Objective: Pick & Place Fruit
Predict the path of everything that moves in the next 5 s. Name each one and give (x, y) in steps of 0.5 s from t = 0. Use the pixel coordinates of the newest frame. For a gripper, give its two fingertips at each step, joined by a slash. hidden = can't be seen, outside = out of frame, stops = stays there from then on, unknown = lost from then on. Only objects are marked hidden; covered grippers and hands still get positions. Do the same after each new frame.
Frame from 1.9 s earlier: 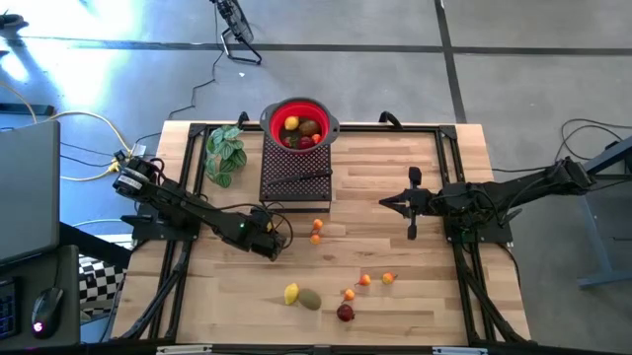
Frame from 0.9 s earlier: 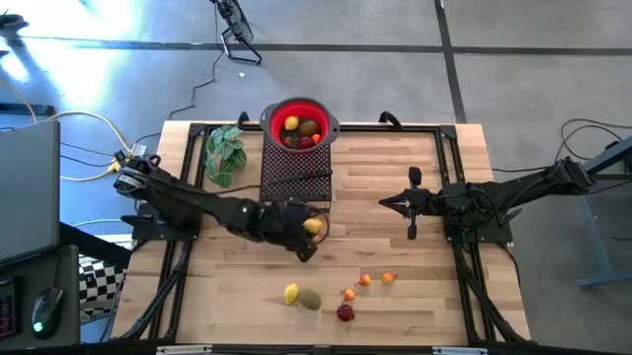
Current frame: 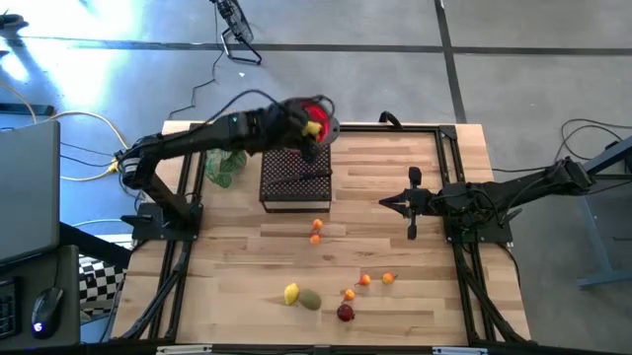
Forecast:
yellow lemon: (312, 128) (308, 123) (303, 118) stops
robot's left gripper: (305, 124)/(316, 134) (297, 116)/(308, 124) (297, 117)/(308, 124) (299, 116)/(312, 125) (302, 115)/(316, 124) (313, 111)/(325, 124) (315, 115)/(326, 129) (334, 146)/(338, 157) (339, 169)/(340, 174) (341, 174)/(342, 179) (343, 179)/(343, 183)

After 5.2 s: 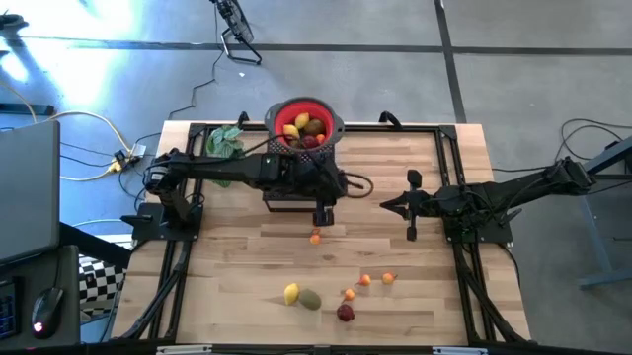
robot's left gripper: (343, 189)/(343, 194) (325, 216)/(325, 221) (301, 229)/(301, 234) (297, 237)/(296, 241) (298, 237)/(297, 242) (298, 237)/(297, 241) (301, 234)/(300, 242) (304, 235)/(298, 255) stops

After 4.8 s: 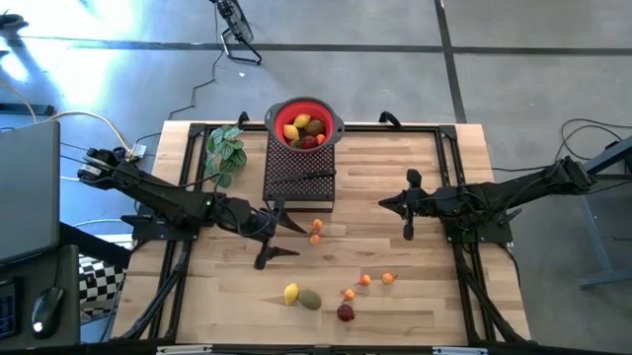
robot's left gripper: (306, 235)/(300, 255) (306, 240)/(299, 260) (311, 256)/(305, 277) (322, 272)/(315, 292) (319, 285)/(312, 304) (317, 291)/(309, 309) (316, 291)/(309, 309) (315, 293)/(307, 311) stops

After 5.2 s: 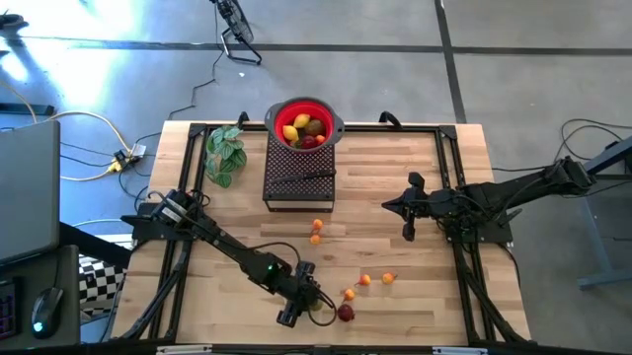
green kiwi: (311, 300) (324, 291) (349, 235) (347, 145) (319, 102) (317, 106) stops
robot's left gripper: (313, 296)/(308, 311) (326, 290)/(322, 306) (349, 234)/(347, 251) (344, 132)/(350, 147) (304, 105)/(317, 112) (301, 114)/(313, 120) (305, 120)/(316, 127) (303, 123)/(317, 131) (299, 121)/(315, 130) (295, 111)/(312, 119) (299, 109)/(310, 119)

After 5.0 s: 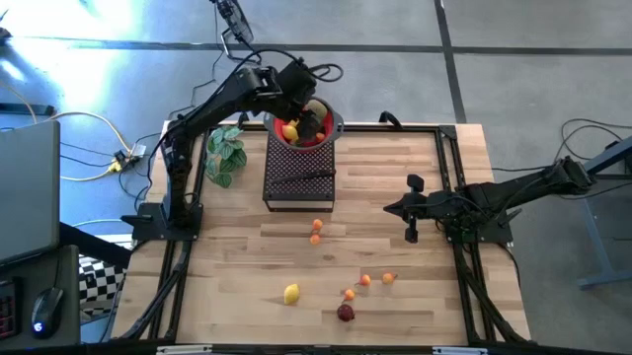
robot's left gripper: (299, 109)/(310, 119) (308, 110)/(313, 117) (314, 122)/(316, 127) (318, 180)/(318, 181) (283, 232)/(283, 232) (261, 232)/(261, 232) (259, 230)/(259, 230) (260, 225)/(260, 225) stops
robot's right gripper: (383, 209)/(383, 209) (383, 209)/(383, 209) (383, 209)/(383, 209) (384, 208)/(384, 207) (384, 207)/(384, 207) (383, 207)/(383, 207) (383, 200)/(383, 200) (383, 198)/(383, 198) (381, 205)/(381, 205) (380, 222)/(380, 222) (384, 247)/(384, 247)

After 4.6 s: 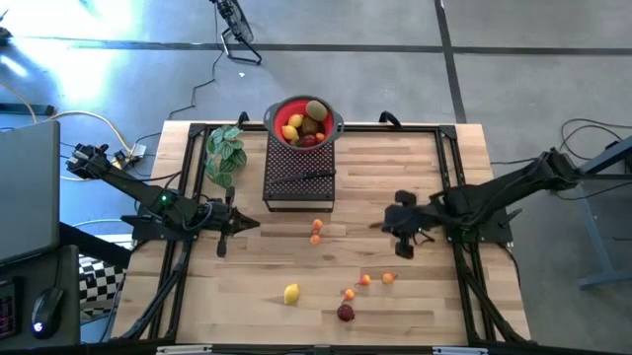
yellow-orange cherry: (388, 278) (388, 278) (388, 278) (388, 278) (388, 278) (388, 278) (387, 278) (387, 278) (385, 275) (379, 266) (368, 249)
robot's right gripper: (382, 230)/(382, 230) (384, 252)/(384, 251) (387, 261)/(387, 259) (395, 277)/(394, 261) (397, 277)/(397, 263) (397, 283)/(396, 269) (395, 284)/(394, 271) (394, 279)/(394, 272) (393, 275)/(393, 275) (388, 275)/(388, 275) (376, 257)/(376, 257)

